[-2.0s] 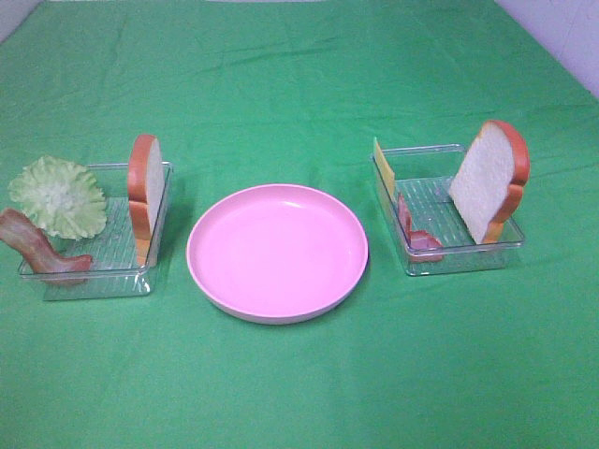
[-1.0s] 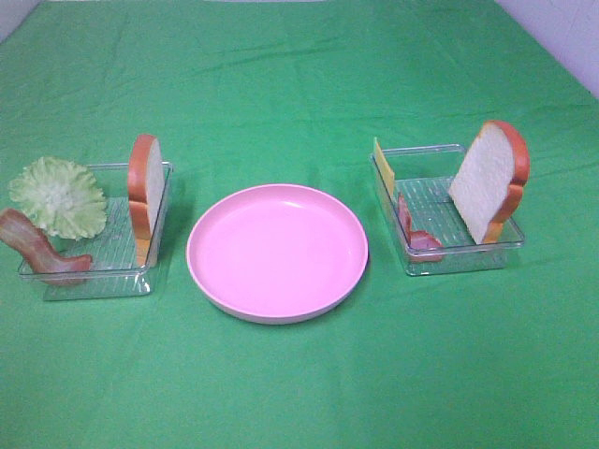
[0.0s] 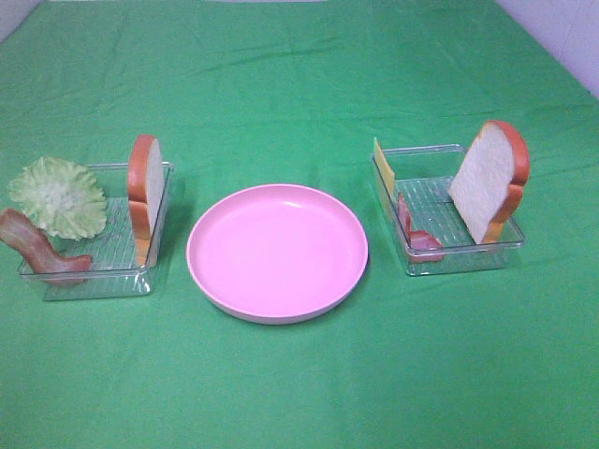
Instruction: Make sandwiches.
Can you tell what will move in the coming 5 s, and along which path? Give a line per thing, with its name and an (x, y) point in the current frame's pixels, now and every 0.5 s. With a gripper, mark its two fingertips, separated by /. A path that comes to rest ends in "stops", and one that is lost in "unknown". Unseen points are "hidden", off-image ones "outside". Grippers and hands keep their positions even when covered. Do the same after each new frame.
bread slice: (145, 197) (145, 197) (145, 197) (145, 197) (145, 197) (145, 197) (145, 197) (144, 188) (141, 148) (201, 173) (263, 211)
left gripper: outside outside outside outside (32, 138)/(116, 129) (94, 174)/(170, 173) (124, 190)/(179, 191) (125, 172)/(155, 178) (108, 120)/(145, 130) (162, 153)/(197, 154) (222, 195)/(256, 192)

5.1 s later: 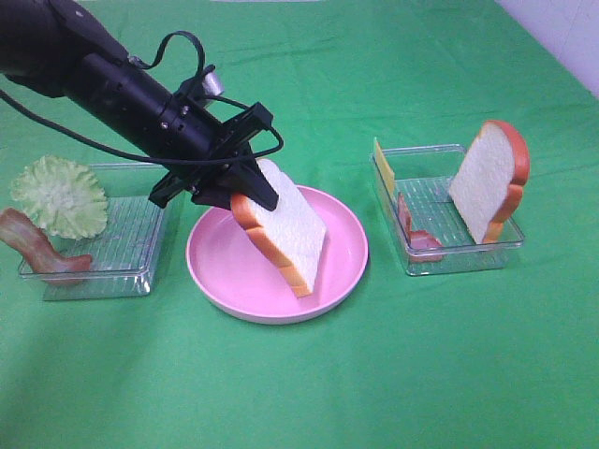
bread slice: (280, 226) (288, 230) (286, 235) (278, 244) (271, 252) stops
left gripper: (241, 210)/(274, 208) (250, 215)/(282, 213) (233, 206)/(270, 206) (202, 195)/(249, 196) (172, 183)/(228, 187) (118, 135)/(180, 147) (2, 123)/(69, 126) (0, 160)/(59, 164) (3, 194)/(66, 200) (19, 187)/(60, 196) (33, 187)/(53, 196)

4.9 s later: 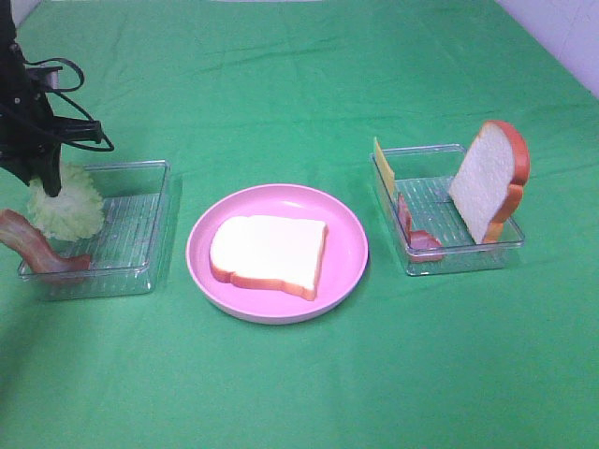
green lettuce leaf: (65, 202) (64, 203) (63, 203) (61, 204) (61, 205) (72, 199) (186, 122) (315, 194) (294, 221) (276, 234) (272, 240)
left gripper: (33, 187)/(53, 196) (32, 187)/(52, 197) (27, 189)/(53, 198) (22, 188)/(54, 197) (32, 178)/(52, 186) (56, 165)/(68, 172) (167, 90)/(180, 94) (301, 163)/(314, 168) (276, 190)/(288, 196) (249, 200)/(279, 206) (199, 164)/(254, 170)

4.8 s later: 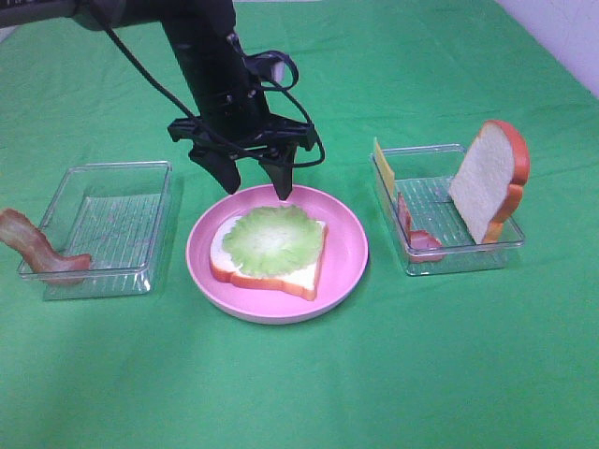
long reddish-brown bacon strip: (40, 250) (40, 250) (40, 250) (40, 250) (41, 250) (41, 251) (42, 252) (43, 251) (81, 212) (200, 165) (275, 203)
left gripper: (232, 193)/(284, 199) (148, 121)/(209, 126) (5, 85)/(81, 85) outside outside (0, 238)/(41, 244) (6, 235)/(36, 240) (15, 232)/(30, 235) (61, 191)/(75, 194) (178, 149)/(193, 146) (256, 188)/(270, 186)

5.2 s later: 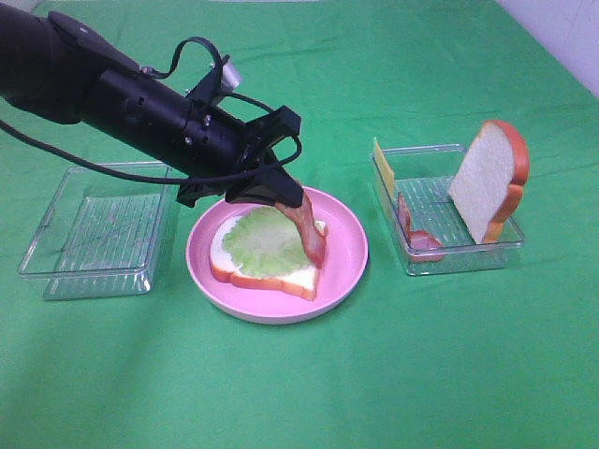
long reddish-brown bacon strip: (303, 221) (285, 234) (265, 246) stops
left gripper: (286, 206)/(300, 204) (248, 219)/(264, 220) (205, 228)/(253, 223) (147, 148)/(215, 158) (18, 132)/(86, 144) outside outside outside outside outside outside
right gripper: outside outside outside outside outside outside outside outside outside (492, 169)/(561, 187) (446, 188)/(513, 197)

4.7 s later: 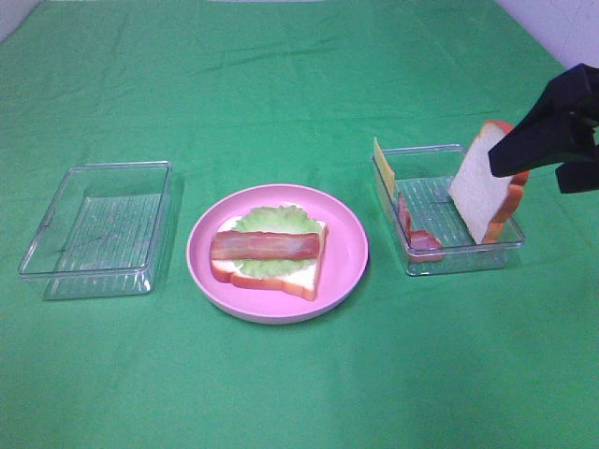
short pink bacon slice: (415, 232) (415, 232) (415, 232) (416, 232) (416, 215) (403, 184) (317, 168) (254, 194) (262, 219) (274, 234) (268, 251)
right gripper: (492, 169)/(561, 187) (406, 204)/(472, 205) (383, 203)/(434, 202) (394, 216)/(421, 214) (409, 197)/(423, 195) (404, 160)/(415, 158) (314, 133)/(324, 132) (250, 162)/(261, 163) (270, 201)/(281, 201) (293, 218)/(321, 221) (287, 201)/(346, 211)

